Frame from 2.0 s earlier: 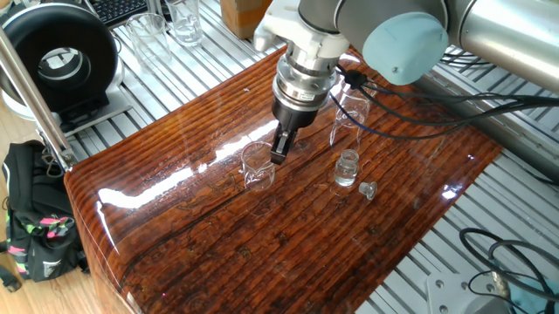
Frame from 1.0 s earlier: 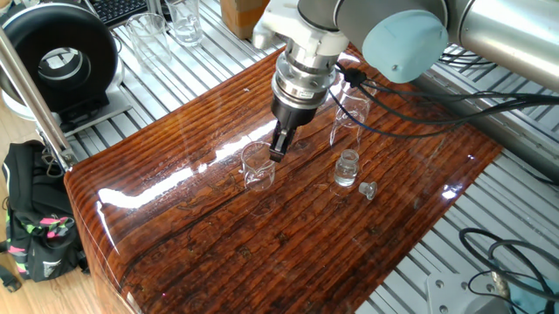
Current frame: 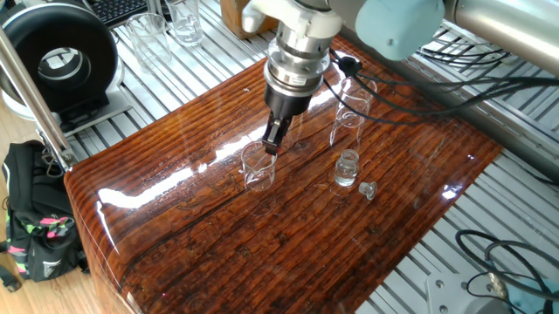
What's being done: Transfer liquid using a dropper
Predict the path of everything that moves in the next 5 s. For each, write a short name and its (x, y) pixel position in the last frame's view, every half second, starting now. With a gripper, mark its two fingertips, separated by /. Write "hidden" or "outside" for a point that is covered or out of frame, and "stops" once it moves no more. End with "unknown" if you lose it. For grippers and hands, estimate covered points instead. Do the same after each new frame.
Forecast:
gripper: (270, 154)/(273, 147) (269, 152)/(272, 146) (272, 149)/(274, 146) (273, 147)/(273, 146) (272, 147)/(273, 146) (272, 146)/(273, 146) (271, 146)/(271, 145) (273, 143)/(273, 142) (273, 140)/(273, 139) (272, 140)/(272, 139) (274, 135)/(275, 134)

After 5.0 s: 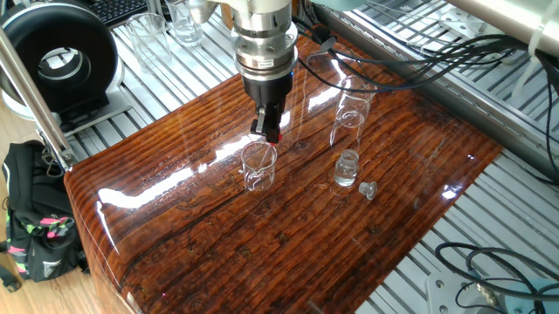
glass dropper with red bulb: (266, 154) (267, 151) (267, 151) (267, 151) (272, 143) (272, 143) (272, 143) (299, 112) (302, 113) (323, 96) (347, 77)
gripper: (273, 140)/(273, 139) (272, 140)/(272, 139) (274, 136)/(274, 135) (278, 133)/(278, 132) (277, 132)/(277, 131) (277, 127)/(277, 126) (272, 130)/(272, 129) (282, 120)/(282, 119) (297, 105)/(297, 104) (313, 92)/(313, 91) (311, 102)/(311, 101)

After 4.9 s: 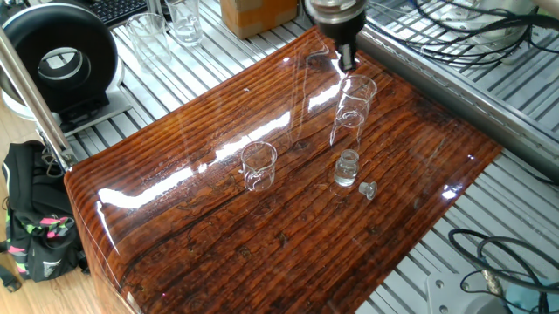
glass dropper with red bulb: (343, 80) (361, 65) (369, 60) (368, 63) (367, 64) (363, 66) (359, 74) (358, 77) (358, 80) (358, 83) (357, 87)
gripper: (348, 71)/(348, 70) (365, 49)/(364, 48) (372, 48)/(371, 48) (369, 52)/(369, 51) (363, 58)/(363, 57) (360, 62)/(360, 61) (359, 68)/(359, 67) (360, 71)/(359, 71) (358, 74)/(357, 73) (357, 76)/(357, 75) (359, 79)/(355, 76)

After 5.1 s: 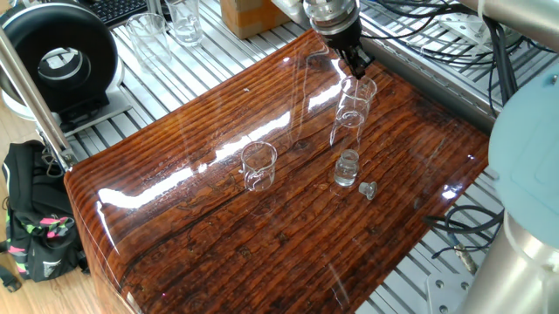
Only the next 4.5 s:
glass dropper with red bulb: (356, 88) (356, 89) (356, 89) (356, 89) (351, 102) (357, 107) stops
gripper: (359, 79)/(355, 76) (358, 81)/(353, 77) (358, 82)/(348, 75) (357, 82)/(347, 74) (344, 88)/(338, 78) (297, 95)/(297, 94) (264, 102)/(265, 101) (252, 103)/(253, 103) (251, 105)/(251, 104) (253, 108)/(253, 108)

